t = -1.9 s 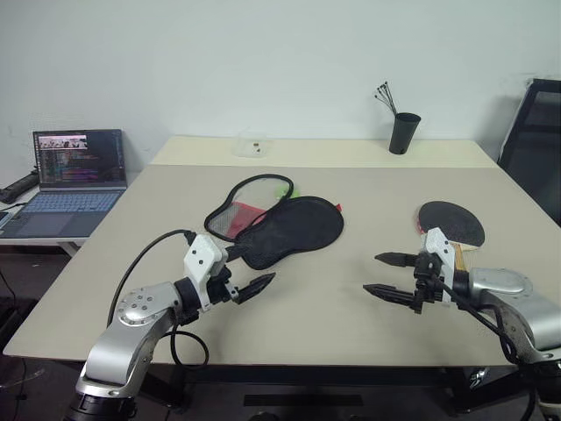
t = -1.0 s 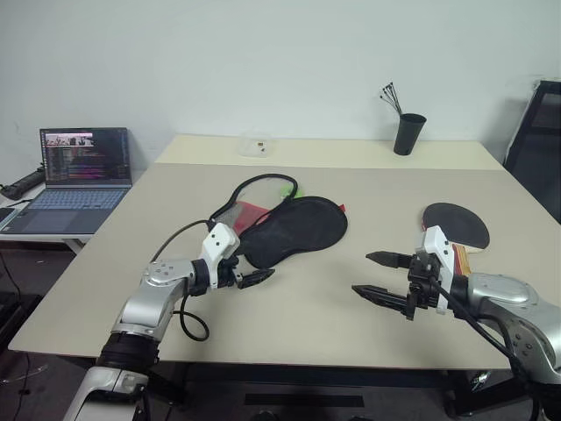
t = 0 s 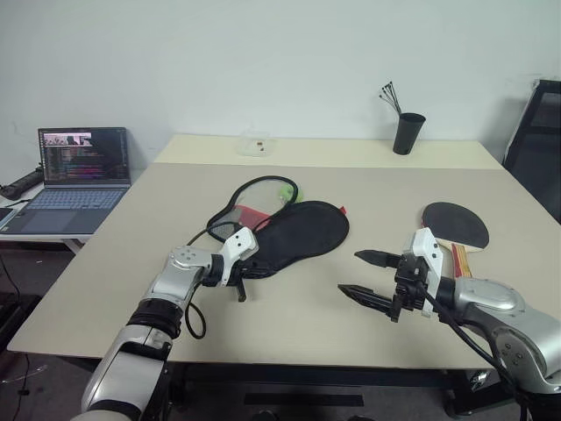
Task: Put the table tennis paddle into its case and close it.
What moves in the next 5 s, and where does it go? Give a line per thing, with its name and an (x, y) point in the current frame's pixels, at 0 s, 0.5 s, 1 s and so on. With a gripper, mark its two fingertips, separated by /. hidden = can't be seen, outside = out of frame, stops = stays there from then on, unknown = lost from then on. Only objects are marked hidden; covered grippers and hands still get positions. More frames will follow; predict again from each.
black and red paddle case: (280, 226) (307, 225) (321, 218) (320, 219) (318, 220) (318, 220) (318, 220) (316, 220) (310, 222) (309, 226) (315, 236)
table tennis paddle: (455, 234) (455, 234) (455, 234) (454, 234) (451, 233) (451, 232) (451, 232) (449, 232) (443, 230) stops
left gripper: (269, 267)/(274, 272) (319, 255)/(322, 259) (354, 249)/(358, 253) (344, 245)/(350, 250) (268, 216)/(285, 228) (253, 207)/(272, 222) (253, 208)/(273, 222) (259, 211)/(278, 227) (261, 225)/(274, 244) (260, 242)/(268, 267) (264, 254)/(267, 283)
right gripper: (354, 253)/(337, 286) (380, 242)/(361, 273) (387, 245)/(367, 275) (384, 240)/(363, 267) (369, 227)/(347, 251) (359, 224)/(341, 244) (351, 222)/(337, 242) (344, 232)/(335, 245) (337, 241)/(332, 248) (339, 246)/(334, 253) (359, 256)/(355, 260)

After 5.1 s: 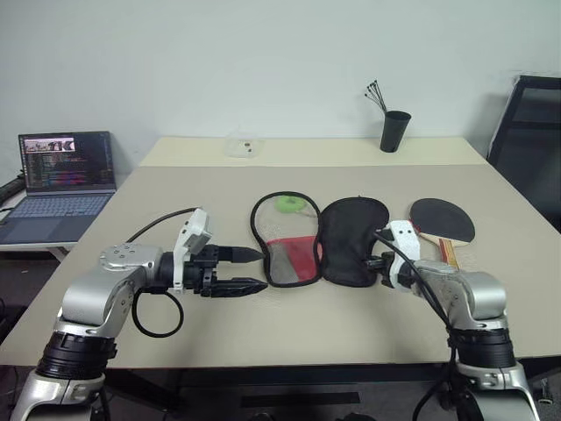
table tennis paddle: (443, 230) (443, 230) (443, 230) (443, 230) (439, 229) (442, 221) (403, 195) (359, 213) (359, 221) (359, 230) (359, 232)
left gripper: (266, 255)/(268, 284) (270, 255)/(273, 285) (272, 256)/(276, 286) (275, 253)/(280, 283) (276, 252)/(282, 282) (275, 254)/(280, 284) (275, 258)/(280, 287) (274, 257)/(280, 285) (270, 251)/(277, 279) (266, 246)/(273, 273) (245, 237)/(259, 259)
right gripper: (368, 259)/(365, 262) (375, 254)/(371, 257) (422, 212)/(406, 229) (442, 219)/(425, 240) (442, 233)/(430, 244) (447, 232)/(437, 239) (409, 214)/(398, 221) (366, 231)/(356, 237) (366, 238)/(355, 246) (366, 246)/(355, 254) (354, 225)/(331, 244)

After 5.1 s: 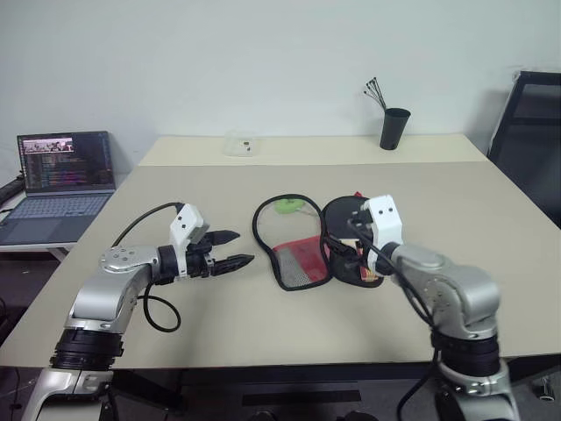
black and red paddle case: (323, 241) (323, 241) (327, 241) (332, 241) (340, 241) (348, 240) (359, 240) (369, 239) (368, 239) (364, 239) (360, 238)
table tennis paddle: (359, 232) (360, 232) (360, 232) (366, 232) (375, 235) (373, 234) (371, 233) (369, 232) (368, 232) (365, 232) (361, 232)
green ring zipper pull: (289, 205) (292, 205) (294, 204) (299, 204) (308, 203) (306, 203) (304, 203) (302, 203) (302, 203) (299, 203) (296, 204)
left gripper: (240, 235)/(255, 256) (234, 242)/(249, 261) (257, 242)/(269, 258) (272, 245)/(274, 249) (288, 245)/(290, 248) (307, 236)/(309, 240) (320, 225)/(321, 228) (332, 213)/(333, 216) (295, 212)/(296, 214) stops
right gripper: (352, 219)/(325, 241) (349, 211)/(323, 239) (349, 214)/(324, 243) (351, 216)/(327, 245) (358, 218)/(333, 248) (379, 222)/(353, 247) (403, 227)/(376, 247) (427, 232)/(399, 246) (402, 243)/(378, 251) (382, 245)/(374, 248) (375, 246)/(370, 249)

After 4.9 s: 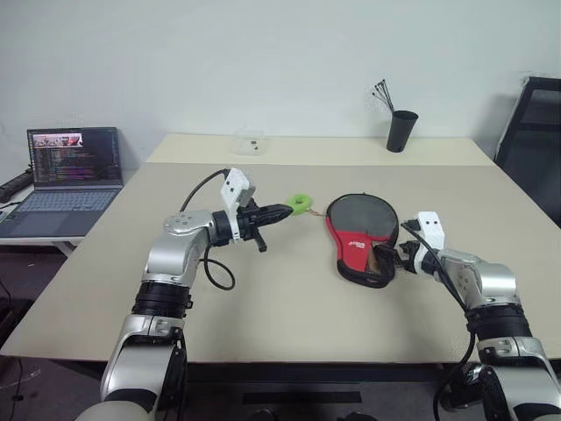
black and red paddle case: (363, 239) (345, 240) (323, 246) (299, 279) (303, 294) stops
table tennis paddle: (364, 232) (346, 234) (323, 241) (301, 270) (304, 282) stops
green ring zipper pull: (298, 203) (288, 205) (280, 205) (263, 224) (262, 232) stops
left gripper: (293, 208)/(293, 210) (284, 228)/(284, 231) (264, 261)/(264, 265) (265, 277)/(265, 281) (266, 282)/(266, 285) (264, 282)/(264, 286) (263, 281)/(263, 285) (257, 255)/(262, 261) (245, 224)/(264, 237) (251, 223)/(272, 236) (257, 228)/(274, 239)
right gripper: (379, 246)/(373, 249) (360, 249)/(354, 253) (337, 257)/(331, 261) (315, 286)/(310, 290) (321, 301)/(316, 304) (324, 303)/(320, 307) (332, 283)/(312, 299) (323, 260)/(300, 282) (304, 267)/(281, 288) stops

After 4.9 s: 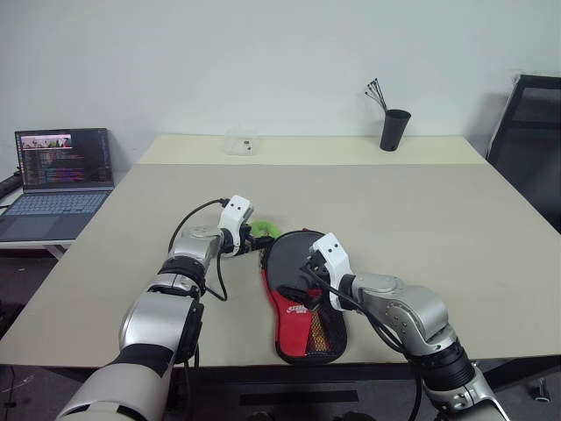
green ring zipper pull: (263, 232) (265, 231) (266, 222) (288, 215) hidden (367, 225) (363, 230) (359, 234) (356, 237) (354, 237) (351, 236)
left gripper: (255, 227)/(275, 239) (265, 232)/(270, 237) (266, 225)/(271, 228) (295, 217)/(299, 220) (331, 219)/(333, 222) (359, 227)/(363, 232) (337, 229)/(345, 243) (314, 231)/(326, 253) (304, 241)/(319, 268) (306, 246)/(318, 275) (306, 249)/(318, 279)
right gripper: (300, 268)/(277, 289) (302, 263)/(280, 282) (305, 265)/(284, 282) (310, 268)/(290, 286) (311, 270)/(292, 288) (314, 268)/(295, 286) (330, 260)/(309, 280) (346, 251)/(324, 273) (366, 229)/(343, 252) (362, 226)/(343, 242) (354, 226)/(340, 236)

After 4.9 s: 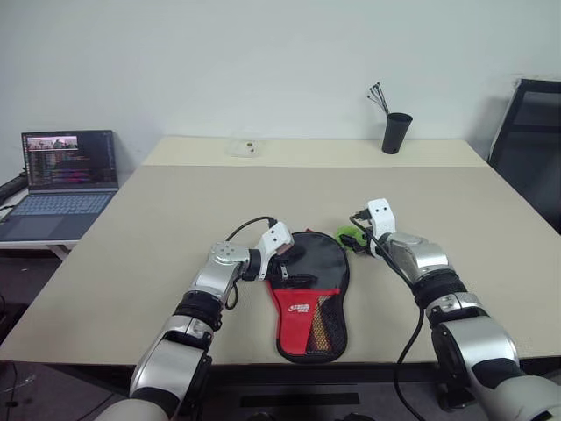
black and red paddle case: (310, 296) (310, 296) (312, 297) (317, 297) (324, 302) stops
table tennis paddle: (311, 283) (311, 283) (313, 285) (319, 285) (326, 289) stops
green ring zipper pull: (351, 237) (351, 231) (370, 238) (389, 265) (392, 310) (384, 339) (375, 362) (363, 379) (352, 385) (349, 380) (343, 381)
left gripper: (306, 249)/(317, 279) (309, 251)/(320, 281) (315, 254)/(326, 283) (321, 255)/(330, 285) (328, 257)/(338, 287) (332, 258)/(343, 288) (335, 258)/(347, 289) (337, 259)/(349, 290) (338, 259)/(351, 290) (338, 258)/(351, 289) (299, 247)/(314, 278)
right gripper: (355, 225)/(339, 237) (348, 229)/(343, 235) (364, 239)/(358, 245) (383, 269)/(377, 274) (384, 313)/(379, 319) (377, 342)/(371, 349) (367, 368)/(362, 375) (362, 362)/(354, 372) (369, 308)/(354, 325) (380, 247)/(357, 265) (395, 238)/(376, 257)

